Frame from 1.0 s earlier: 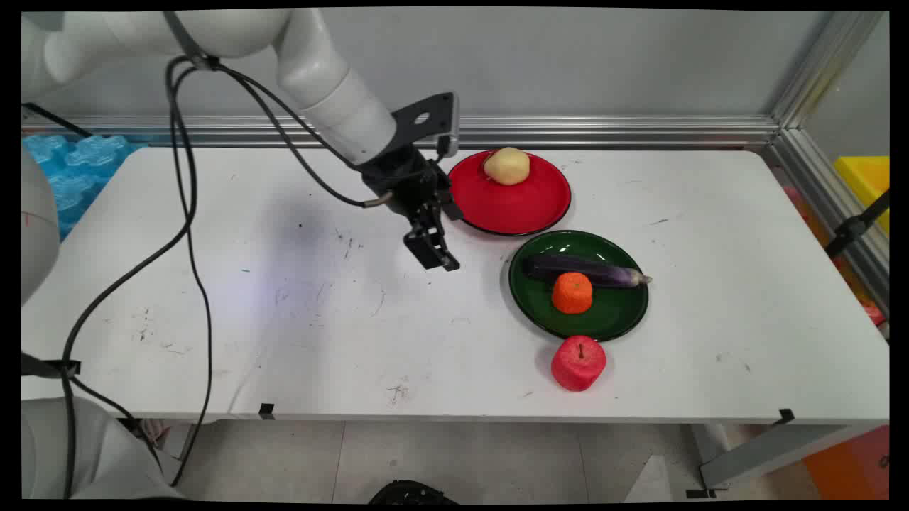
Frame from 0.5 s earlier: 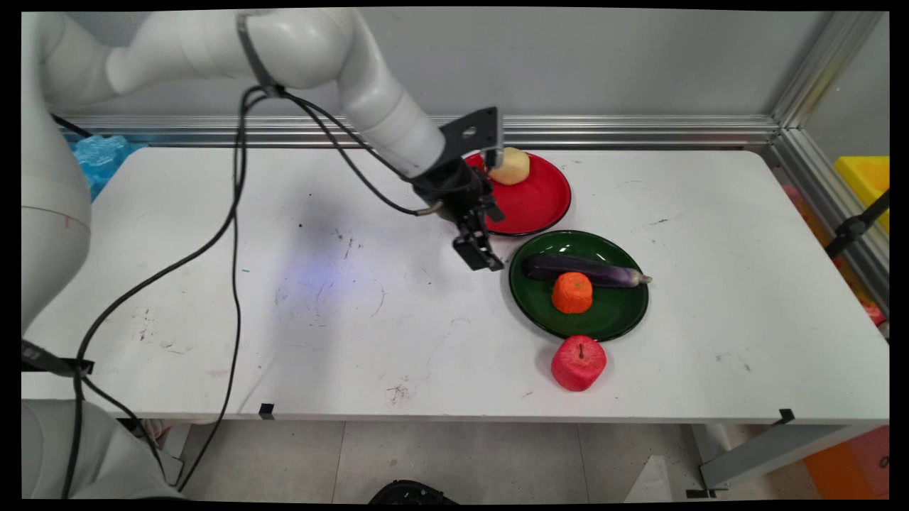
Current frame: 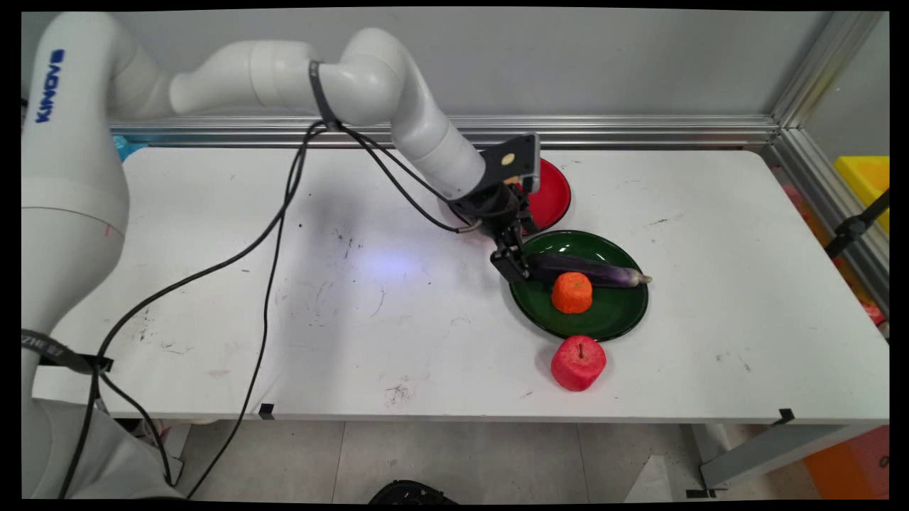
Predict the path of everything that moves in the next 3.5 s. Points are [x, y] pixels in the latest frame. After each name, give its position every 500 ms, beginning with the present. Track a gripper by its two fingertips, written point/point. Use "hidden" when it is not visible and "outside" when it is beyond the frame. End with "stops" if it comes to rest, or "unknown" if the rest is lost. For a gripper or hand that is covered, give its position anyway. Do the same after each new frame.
purple eggplant: [584, 271] [584, 271] [586, 265] [575, 246] [552, 220] [530, 195] [519, 194] [510, 194]
black robot gripper: [524, 278]/[533, 238] [534, 278]/[541, 250] [541, 271]/[548, 247] [533, 252]/[538, 228] [515, 228]/[520, 204] [497, 203]/[501, 180] [486, 204]/[491, 179] [477, 207]/[481, 179]

